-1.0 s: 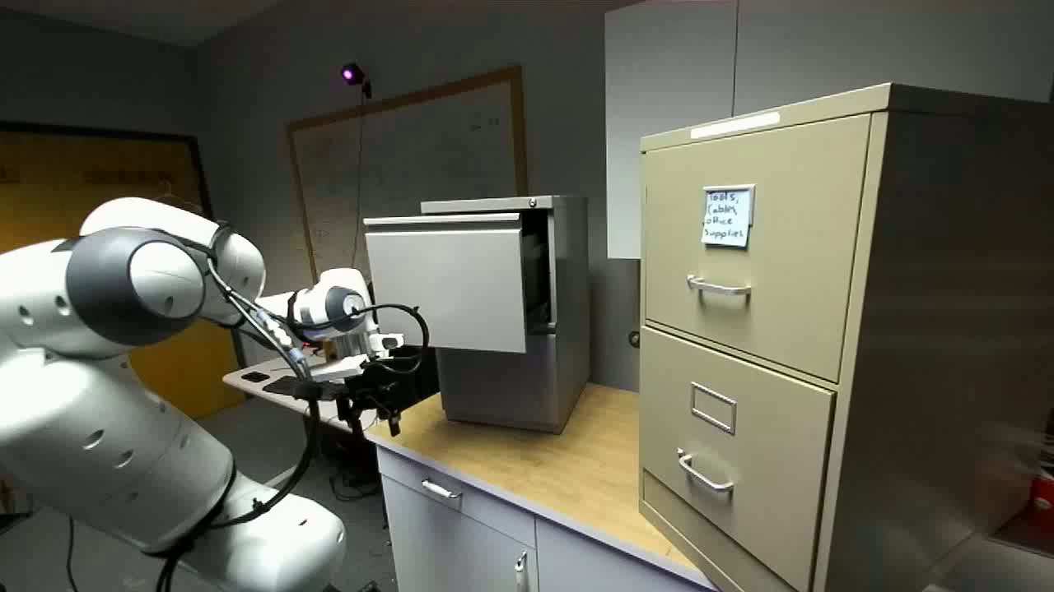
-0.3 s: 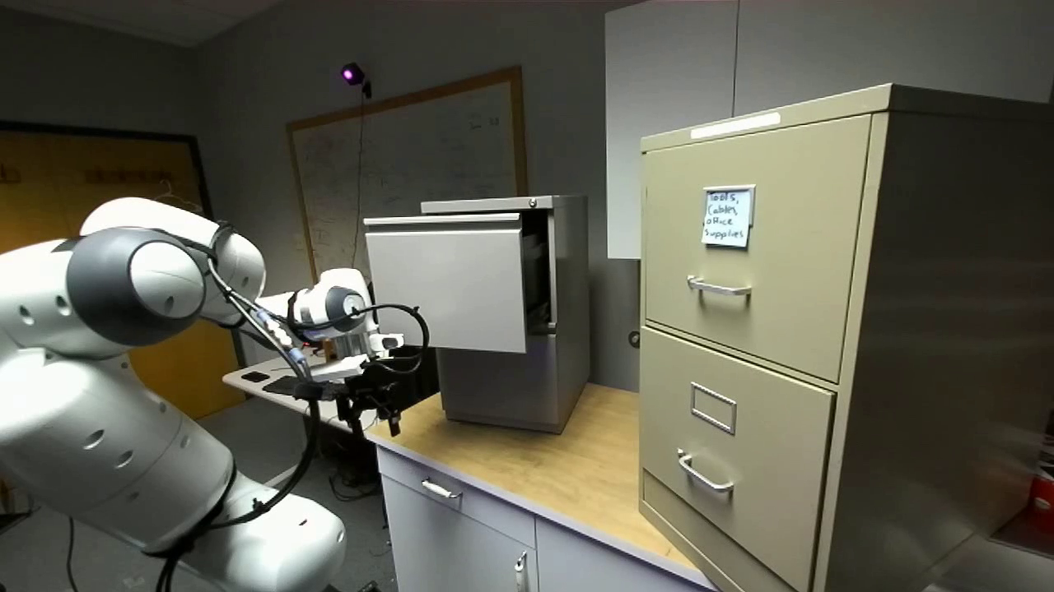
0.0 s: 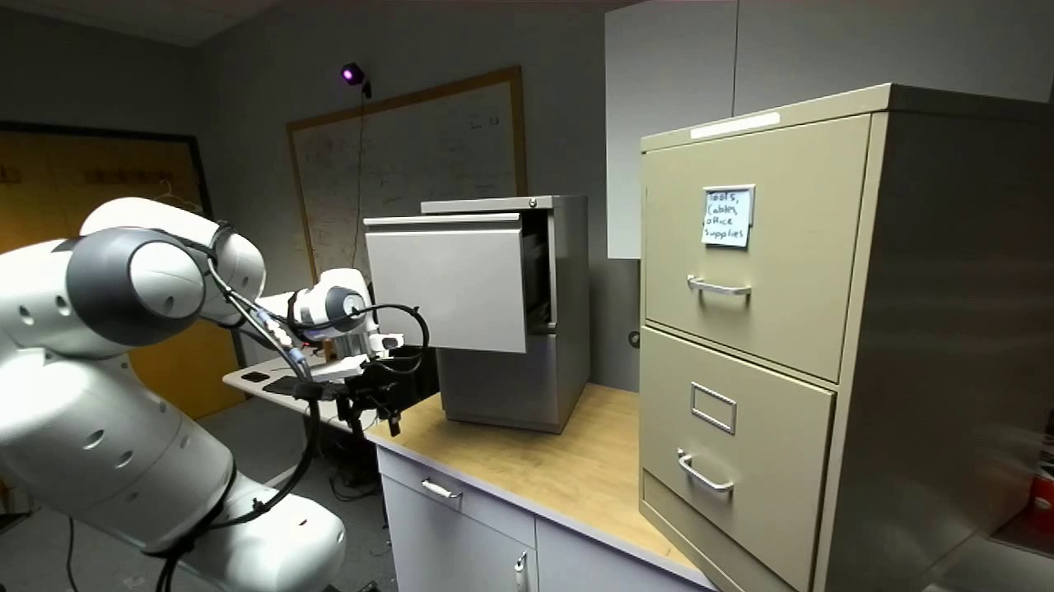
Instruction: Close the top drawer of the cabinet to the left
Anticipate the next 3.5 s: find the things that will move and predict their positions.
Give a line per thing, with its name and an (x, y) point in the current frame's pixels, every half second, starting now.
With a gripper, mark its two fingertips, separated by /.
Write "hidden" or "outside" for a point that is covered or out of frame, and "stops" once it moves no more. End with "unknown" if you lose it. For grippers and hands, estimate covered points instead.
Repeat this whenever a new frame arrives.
gripper: (395, 432)/(361, 437) (396, 432)/(362, 436) (404, 422)/(371, 426) (412, 386)/(383, 391) (410, 344)/(400, 347) (417, 297)/(417, 297) (427, 277)/(427, 278) (447, 270)/(447, 270)

